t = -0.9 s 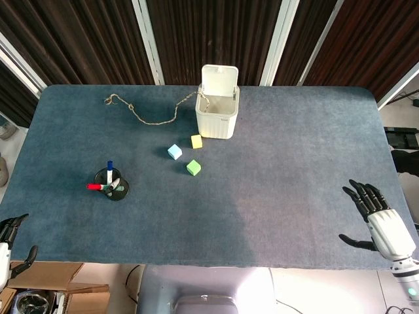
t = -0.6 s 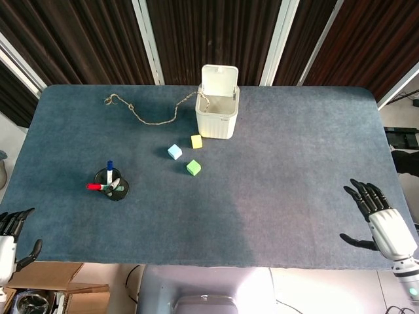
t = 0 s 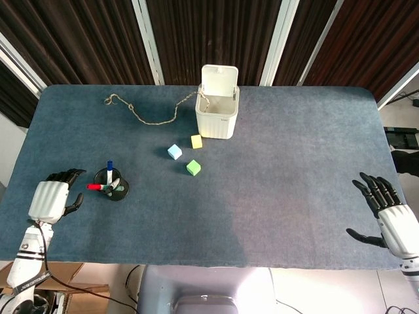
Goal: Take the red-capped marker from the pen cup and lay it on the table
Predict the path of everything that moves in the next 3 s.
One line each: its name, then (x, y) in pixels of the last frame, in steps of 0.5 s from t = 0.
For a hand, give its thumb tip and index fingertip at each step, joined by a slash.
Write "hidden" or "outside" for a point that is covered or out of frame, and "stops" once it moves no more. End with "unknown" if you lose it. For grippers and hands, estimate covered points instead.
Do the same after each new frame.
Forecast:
red-capped marker: (105, 188) (105, 188) (101, 186) (101, 179) (136, 171) (163, 171) (182, 181)
black mesh pen cup: (111, 184) (111, 184) (109, 184) (105, 184) stops
blue-capped marker: (109, 177) (109, 177) hidden (97, 190) stops
black-capped marker: (113, 186) (113, 186) (109, 185) (105, 185) hidden (103, 185) (103, 185)
left robot hand: (81, 194)/(86, 171) (92, 194)/(96, 178) (96, 188)/(94, 179) (98, 184)/(98, 175) (140, 174)/(142, 166) (169, 172)/(170, 163) (169, 184)/(177, 153)

